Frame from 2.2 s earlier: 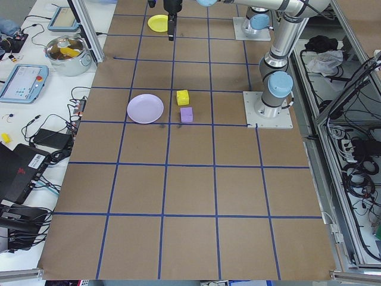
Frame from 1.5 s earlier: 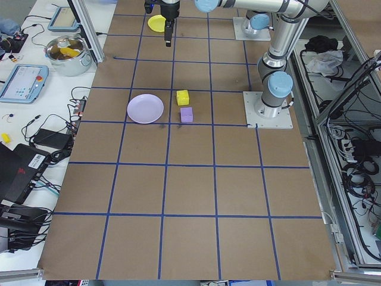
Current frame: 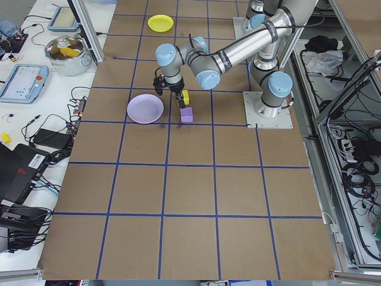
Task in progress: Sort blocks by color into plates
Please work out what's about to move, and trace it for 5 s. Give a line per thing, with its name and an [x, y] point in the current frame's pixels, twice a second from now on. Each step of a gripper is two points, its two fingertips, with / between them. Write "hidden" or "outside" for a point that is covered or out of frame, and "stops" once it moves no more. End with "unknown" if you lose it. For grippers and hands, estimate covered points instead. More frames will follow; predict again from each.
purple block: [186, 115] [186, 115] [186, 115] [187, 115] [187, 115] [185, 115] [178, 112] [166, 110] [151, 109] [146, 109] [145, 110]
right gripper: [182, 108]/[182, 98] [180, 116]/[180, 106] [181, 119]/[181, 109] [182, 121]/[182, 111] [183, 122]/[183, 113] [181, 121]/[181, 112] [174, 118]/[174, 109] [161, 116]/[161, 107] [146, 114]/[147, 106] [141, 108]/[142, 99] [141, 99]/[142, 91]

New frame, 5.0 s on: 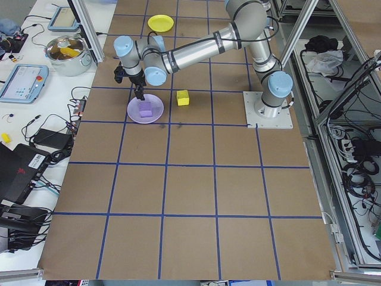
yellow block: [183, 98] [183, 98] [183, 98] [183, 98] [183, 98] [183, 98] [183, 98] [183, 97] [182, 95] [181, 92] [181, 79]
right gripper: [141, 99]/[142, 91] [157, 97]/[158, 88] [172, 94]/[172, 86] [176, 99]/[176, 90] [178, 101]/[178, 92] [178, 101]/[178, 92] [178, 102]/[178, 93] [178, 102]/[179, 94] [178, 98]/[178, 91] [178, 94]/[178, 87] [179, 81]/[179, 74]

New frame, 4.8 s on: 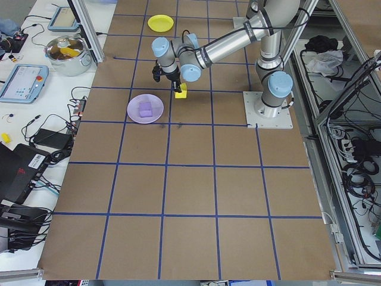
yellow block: [180, 91] [182, 67] [184, 51] [186, 42] [187, 36] stops
right gripper: [179, 92]/[178, 85] [180, 69]/[180, 62] [183, 53]/[183, 47] [186, 43]/[185, 38] [188, 37]/[186, 32] [188, 39]/[187, 33] [189, 40]/[187, 34] [187, 41]/[187, 35] [186, 45]/[186, 37] [184, 49]/[185, 40] [180, 41]/[181, 33]

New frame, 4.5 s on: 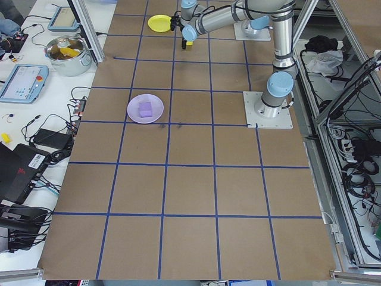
yellow block: [188, 39] [188, 39] [188, 39] [188, 39] [188, 39] [188, 39] [188, 39] [183, 32] [172, 16] [165, 9] [161, 14]
right gripper: [184, 49]/[185, 40] [180, 40]/[181, 33] [176, 32]/[177, 25] [175, 24]/[175, 18] [179, 19]/[180, 13] [180, 20]/[181, 14] [182, 21]/[182, 15] stops
left gripper: outside outside outside [189, 23]/[187, 17] [188, 34]/[187, 28] [188, 36]/[187, 30] [189, 39]/[187, 33] [184, 34]/[183, 28] [174, 17]/[173, 12] [166, 11]/[166, 6] [163, 15]/[162, 10]

